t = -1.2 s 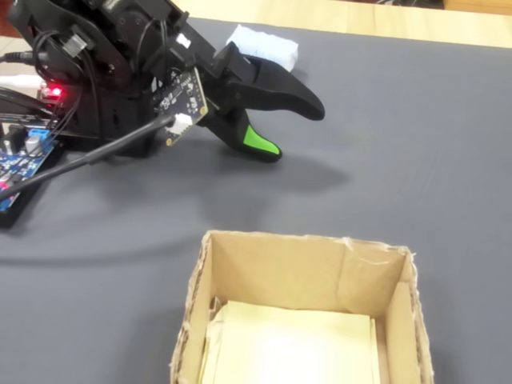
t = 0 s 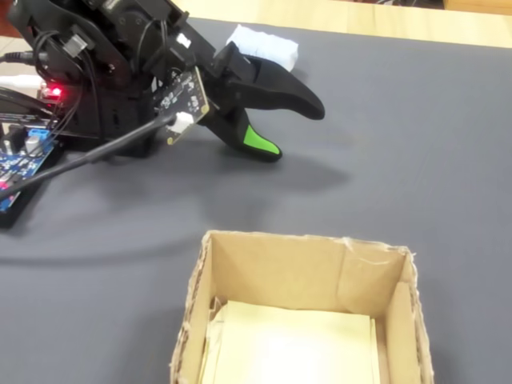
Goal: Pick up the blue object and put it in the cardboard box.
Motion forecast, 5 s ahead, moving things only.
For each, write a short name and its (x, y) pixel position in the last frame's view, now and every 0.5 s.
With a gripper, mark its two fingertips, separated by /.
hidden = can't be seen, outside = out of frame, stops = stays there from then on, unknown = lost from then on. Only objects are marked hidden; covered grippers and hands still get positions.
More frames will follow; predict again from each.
light blue spool of yarn: (262, 53) (262, 53) (262, 53) (262, 53) (262, 53) (262, 53) (266, 52) (256, 55) (286, 47) (328, 36) (369, 26)
black robot gripper: (278, 156)/(321, 115) (280, 149)/(322, 104) (270, 130)/(309, 82) (254, 111)/(289, 61) (246, 82)/(275, 32) (249, 52)/(278, 8) (251, 68)/(280, 33) (254, 77)/(277, 48) (286, 72)/(312, 41) (324, 63)/(358, 29) (362, 55)/(404, 17)

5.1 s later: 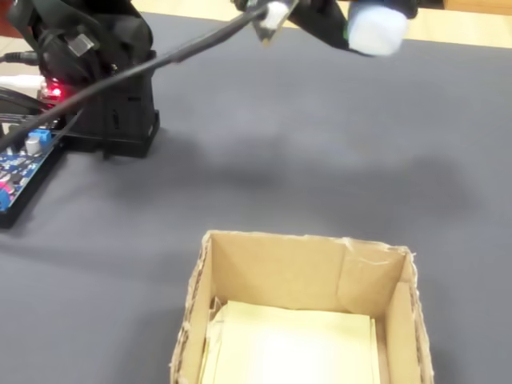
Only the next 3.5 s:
light blue spool of yarn: (377, 24) (347, 83) (314, 157) (315, 284) (352, 341) (344, 318) stops
black robot gripper: (370, 53)/(413, 14) (342, 124)/(368, 91) (310, 205)/(321, 183) (277, 282)/(286, 278) (308, 248)/(334, 221) (348, 180)/(395, 126) (315, 171)/(361, 123) (282, 162)/(328, 121)

